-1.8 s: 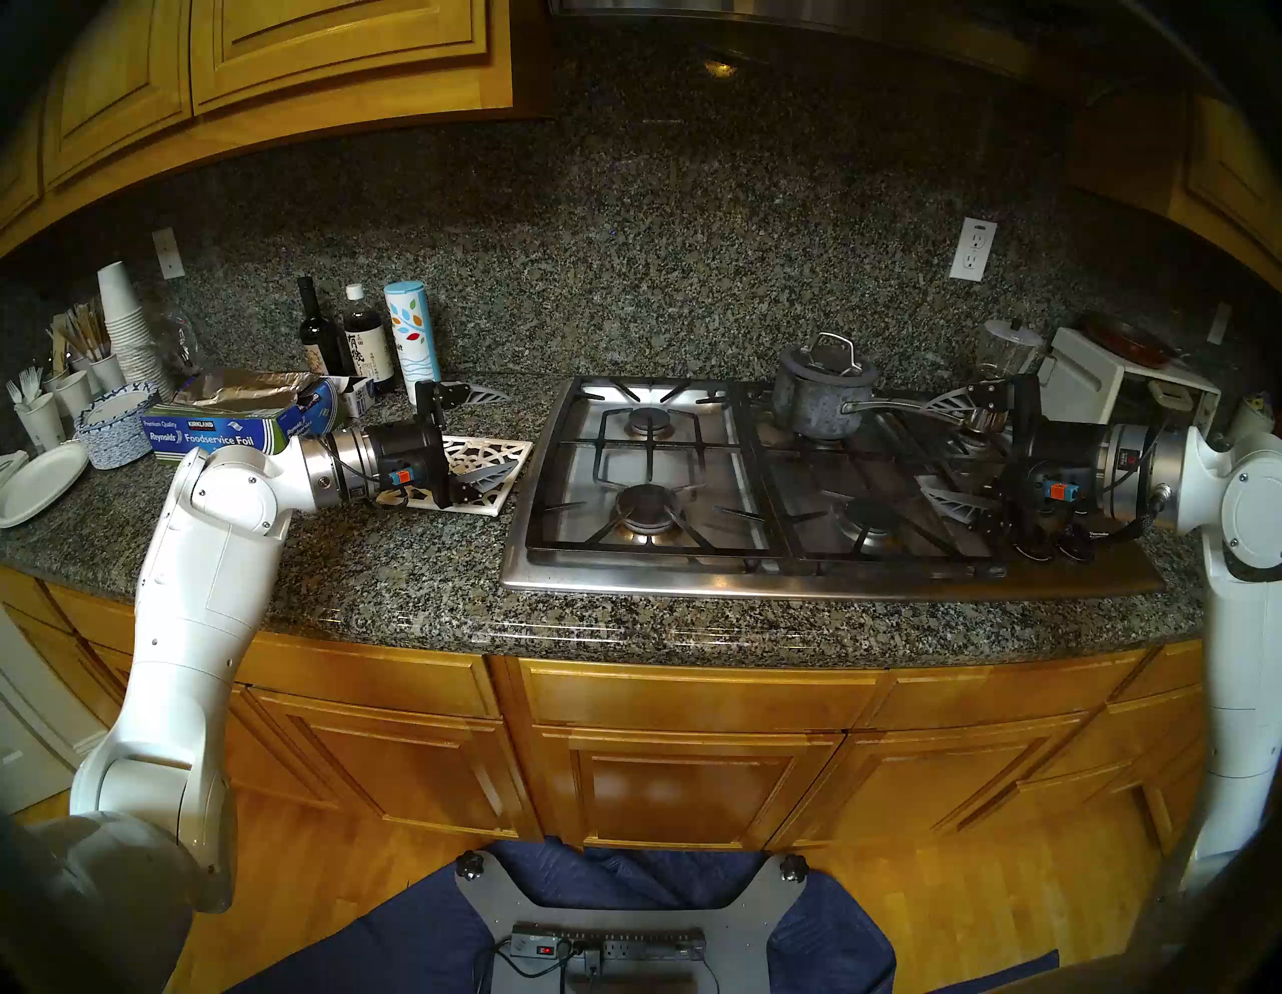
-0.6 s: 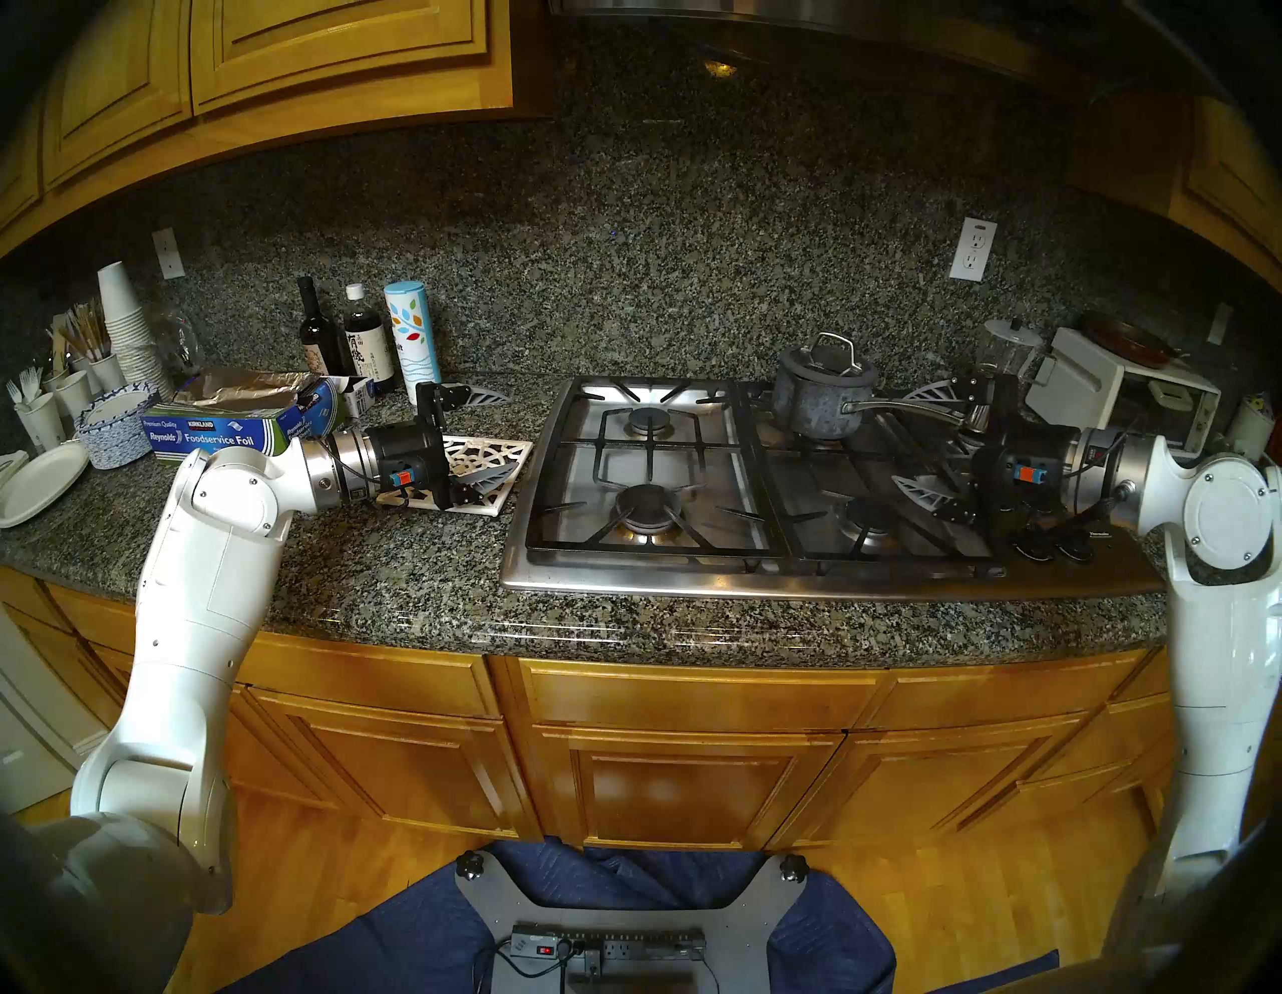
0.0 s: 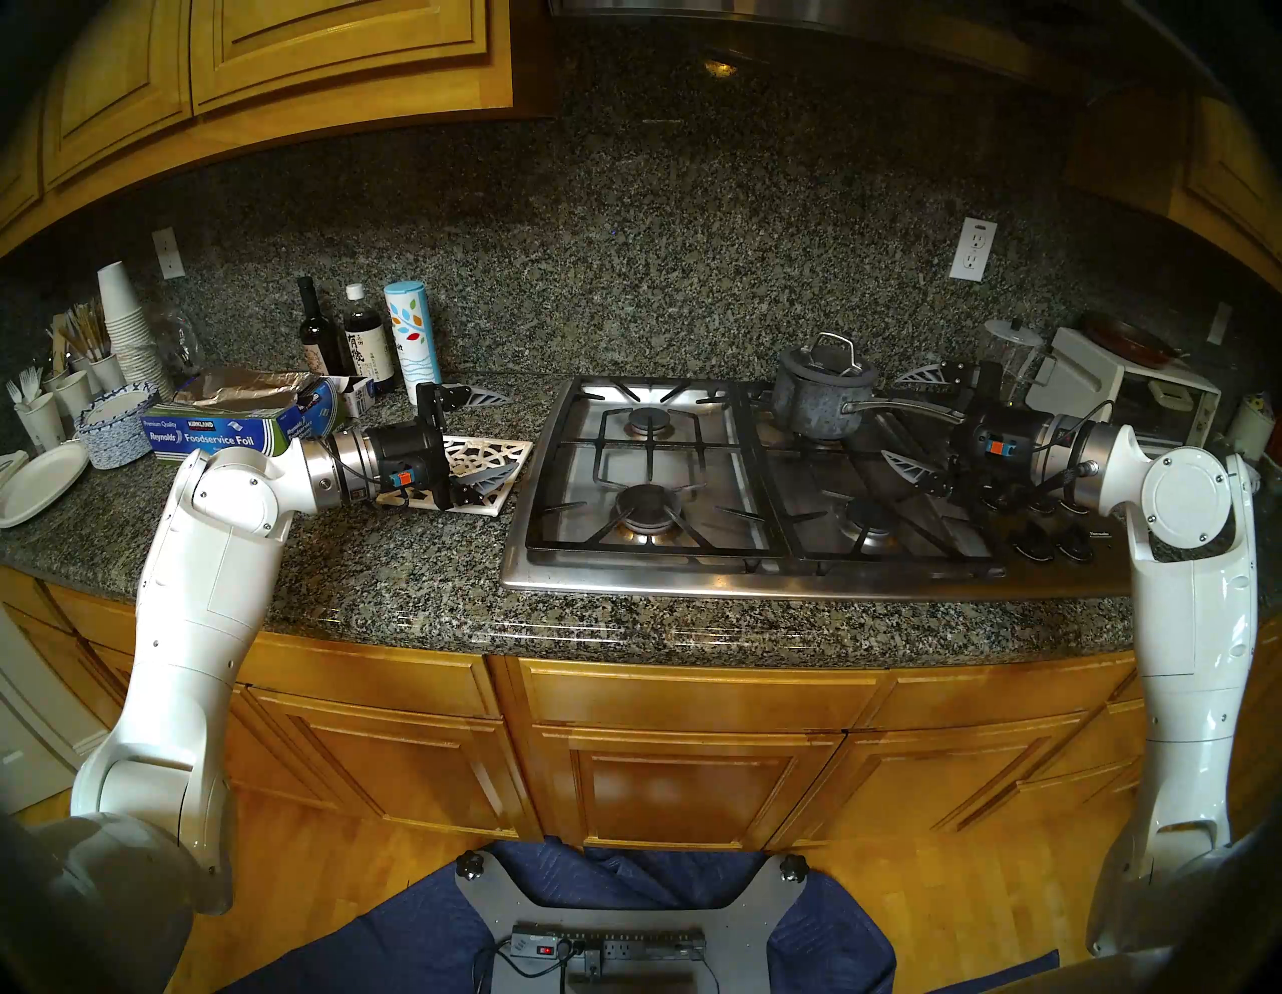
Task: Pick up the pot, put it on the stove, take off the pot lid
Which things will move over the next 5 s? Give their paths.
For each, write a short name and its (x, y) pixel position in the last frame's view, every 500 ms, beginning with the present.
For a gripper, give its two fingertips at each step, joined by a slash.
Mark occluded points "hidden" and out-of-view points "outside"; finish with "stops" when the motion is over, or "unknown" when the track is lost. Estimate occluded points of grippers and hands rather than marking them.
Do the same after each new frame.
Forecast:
robot's right gripper: (933, 388)/(917, 458) (942, 374)/(921, 441) (943, 331)/(906, 395) (950, 291)/(893, 343) (985, 272)/(914, 295) (1005, 267)/(936, 260) (1028, 275)/(973, 242) (1044, 294)/(1002, 246) (1047, 301)/(1010, 249) (1030, 328)/(1017, 266) (985, 352)/(986, 290)

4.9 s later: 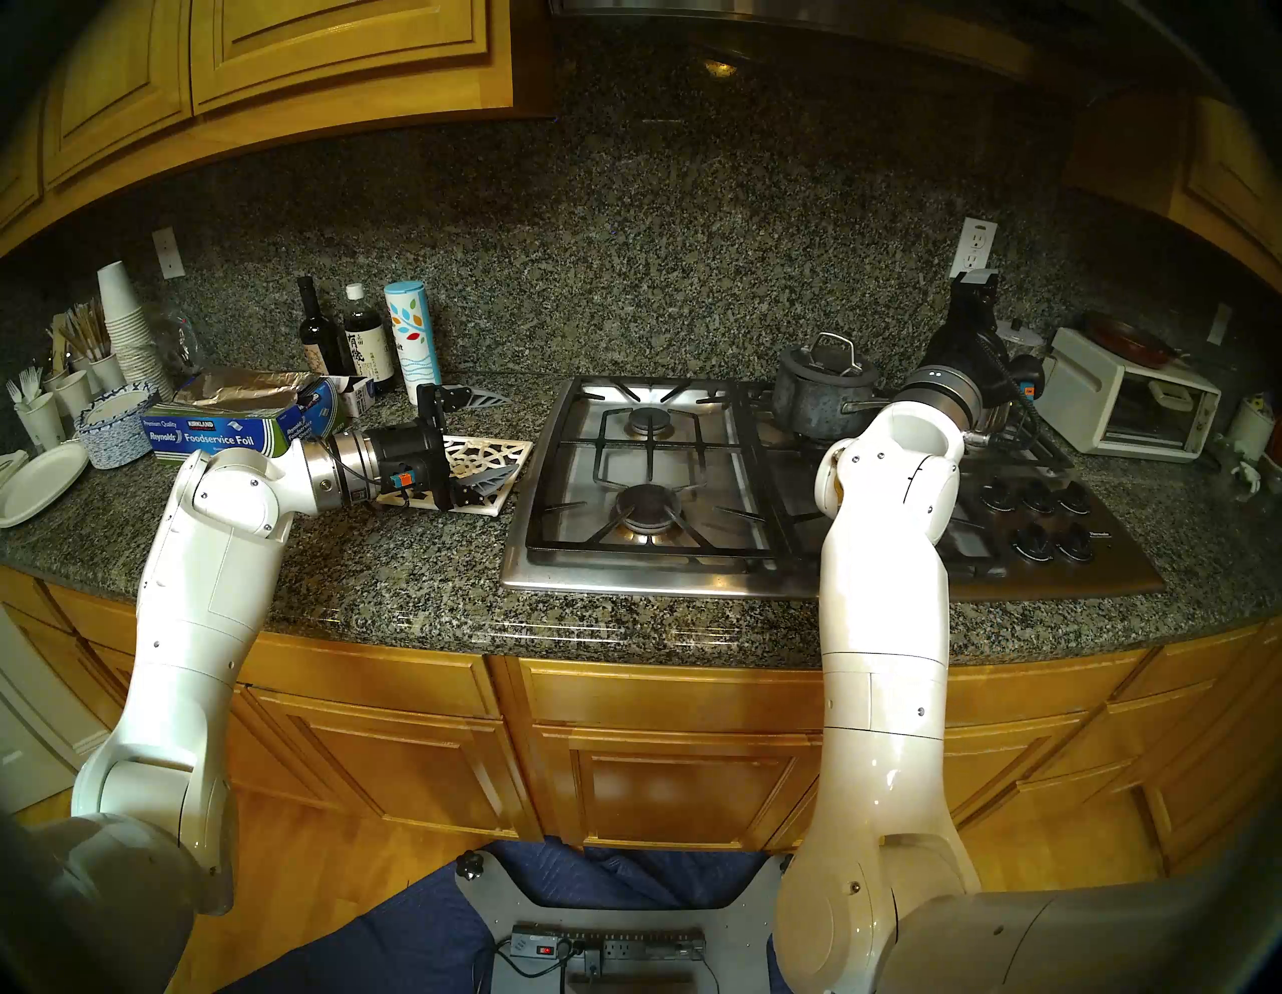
robot's right gripper: (993, 348)/(993, 286) (950, 368)/(955, 308) (930, 386)/(939, 329) (918, 394)/(931, 339) (902, 406)/(916, 353) (890, 421)/(904, 370) (894, 419)/(908, 369) (894, 417)/(906, 367) (893, 420)/(906, 372) (897, 421)/(910, 373) (903, 419)/(915, 371)

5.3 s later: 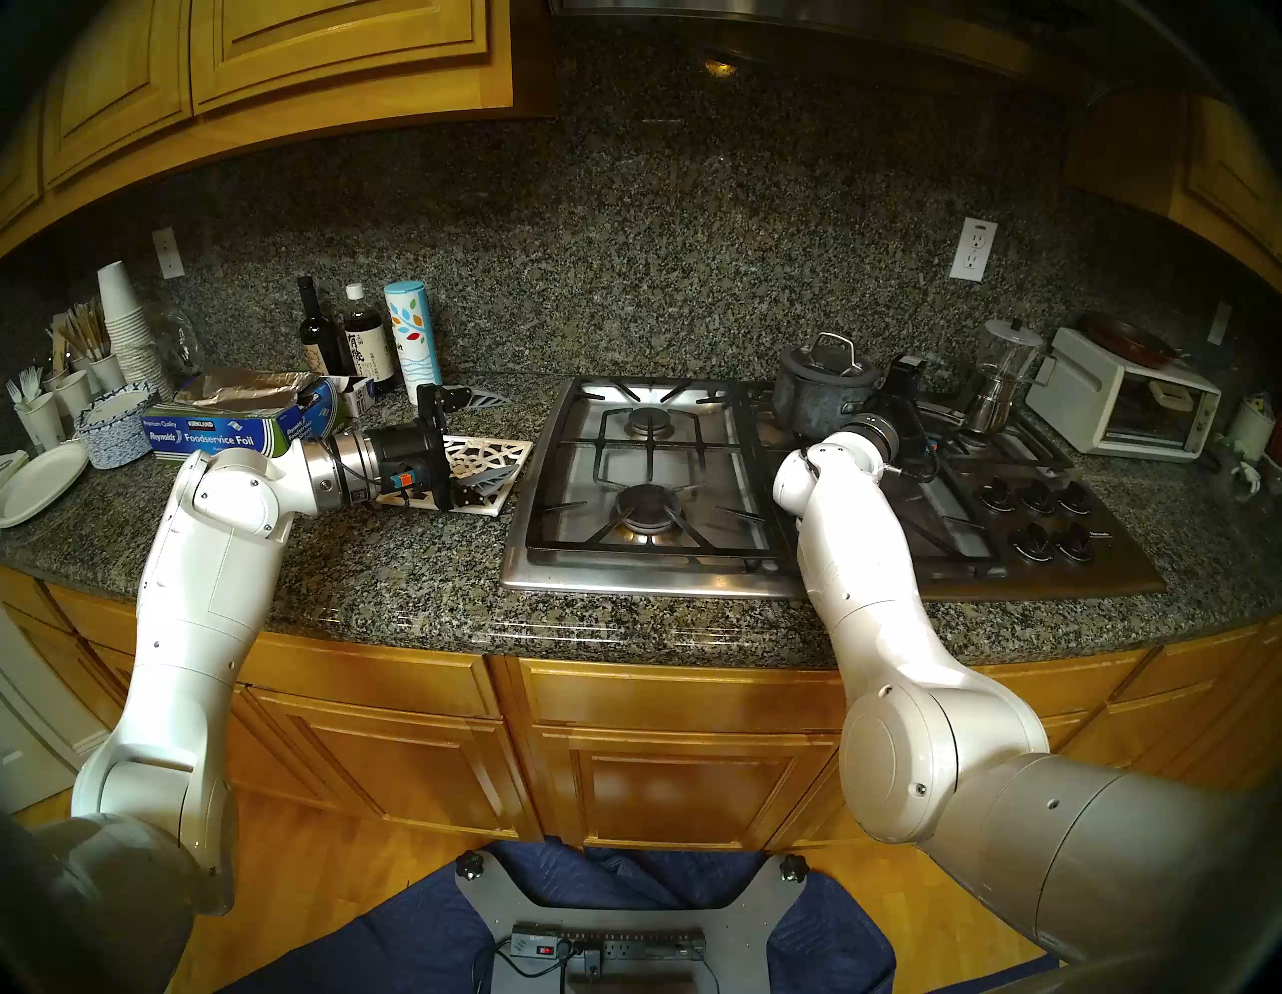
gray saucepan with lid: (829, 393) (828, 393) (827, 393) (825, 393) (823, 393) (823, 393) (823, 388) (818, 374) (809, 362) (796, 358) (780, 356)
robot's right gripper: (903, 418)/(916, 371) (901, 416)/(913, 369) (904, 404)/(909, 386) (903, 401)/(906, 392) (902, 403)/(905, 394) (903, 404)/(906, 396) (907, 398)/(910, 389) (901, 382)/(905, 373) (893, 368)/(898, 358) (885, 368)/(890, 358) (866, 363)/(871, 353)

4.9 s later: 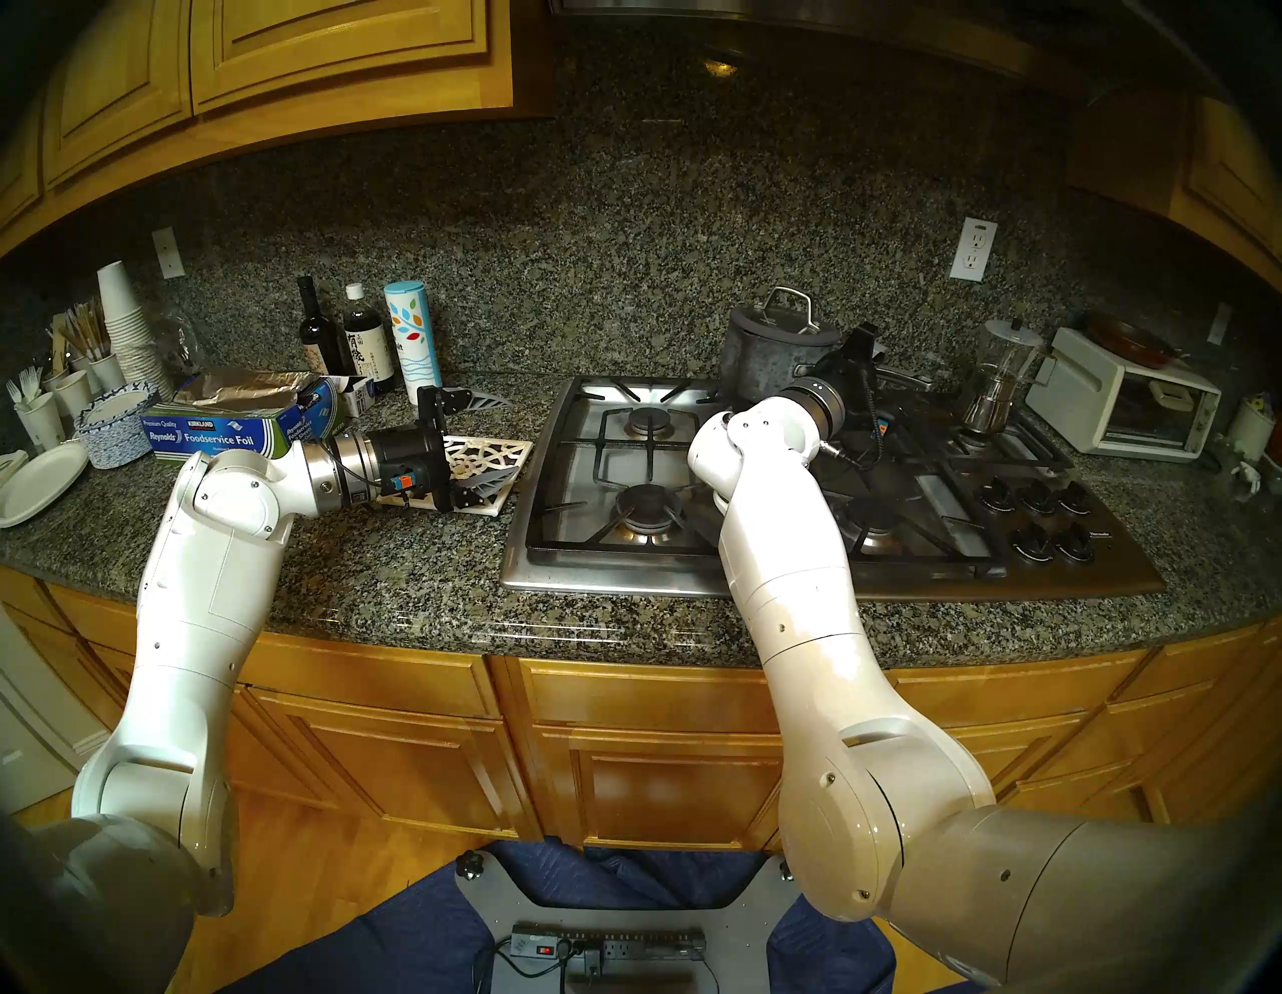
gray saucepan with lid: (783, 355) (767, 360) (750, 364) (726, 366) (699, 377) (685, 391) (679, 415) (678, 436) (679, 453) stops
robot's right gripper: (872, 364)/(876, 354) (854, 366)/(858, 357) (845, 371)/(849, 361) (818, 372)/(822, 362) (797, 374)/(801, 364) (783, 384)/(786, 373) (777, 405)/(780, 394) (782, 433)/(784, 422) (783, 441)/(786, 430) (788, 463)/(791, 452) (780, 457)/(781, 448)

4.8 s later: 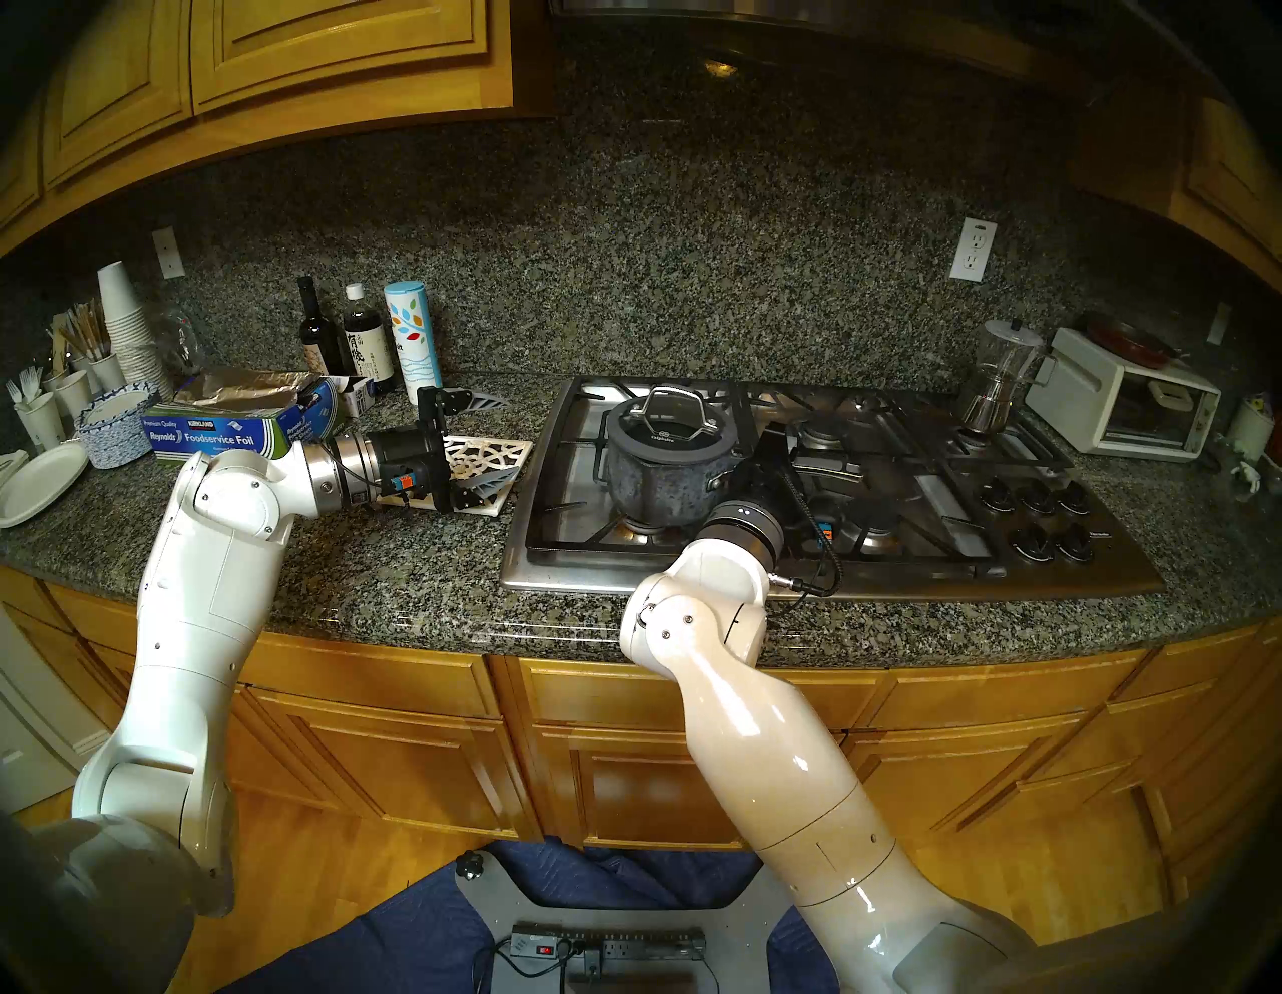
robot's right gripper: (782, 461)/(784, 452) (779, 454)/(781, 446) (775, 453)/(776, 445) (773, 441)/(775, 432) (778, 458)/(791, 401) (779, 468)/(794, 408) (780, 477)/(796, 415) (781, 478)/(795, 414) (788, 484)/(800, 420) (808, 500)/(820, 438) (814, 526)/(824, 464)

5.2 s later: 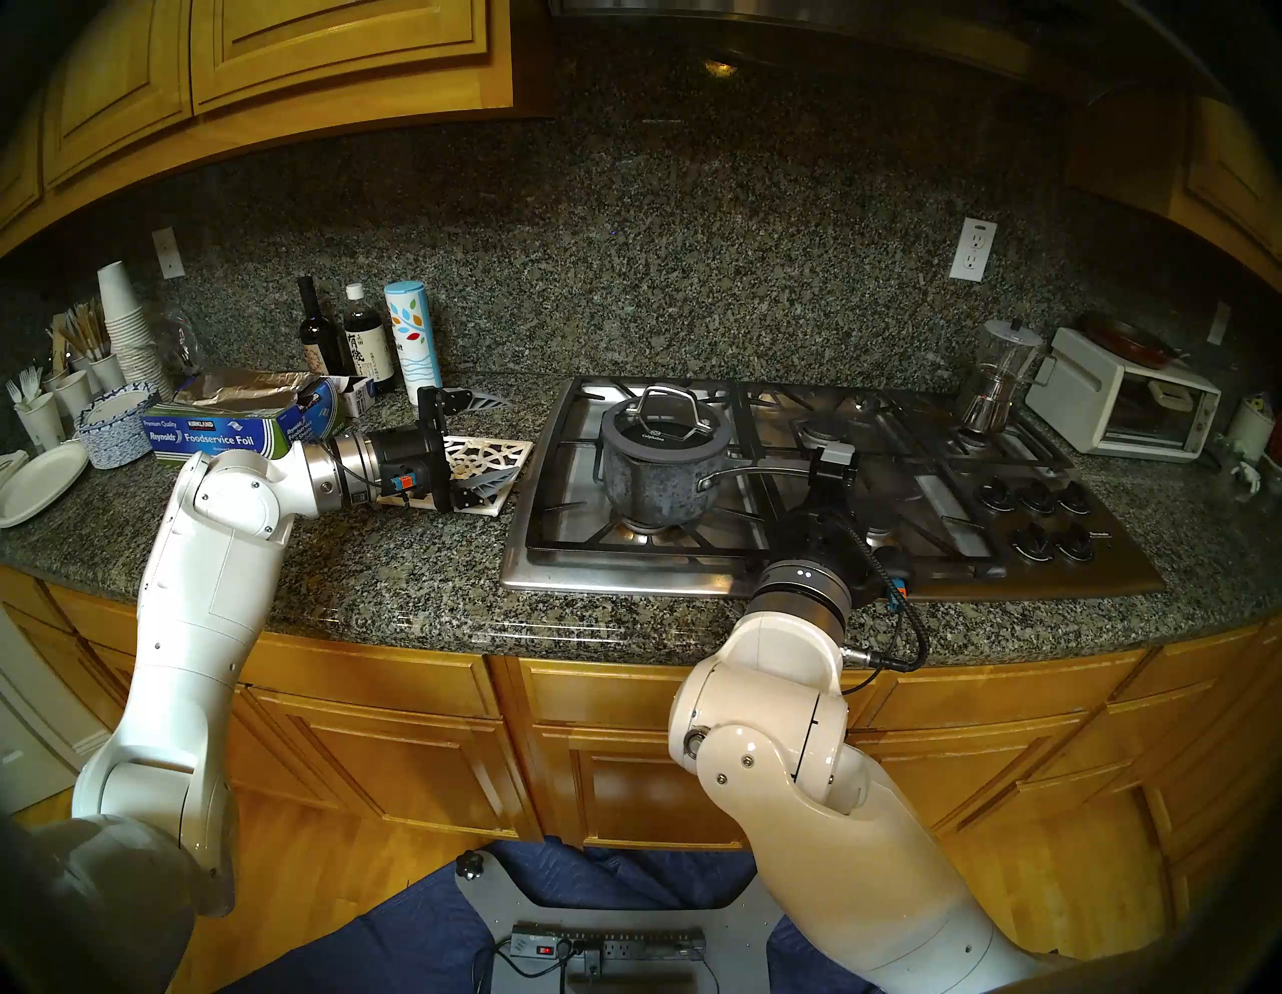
robot's left gripper: (482, 409)/(489, 471) (482, 409)/(489, 471) (482, 409)/(489, 471) (482, 409)/(489, 471) (482, 409)/(489, 471) (470, 386)/(477, 450) (473, 367)/(476, 436) (501, 372)/(501, 447) (536, 362)/(538, 442) (565, 367)/(564, 447) (591, 373)/(586, 449)
robot's right gripper: (826, 529)/(837, 467) (871, 533)/(886, 470) (921, 531)/(943, 466) (938, 521)/(961, 455) stops

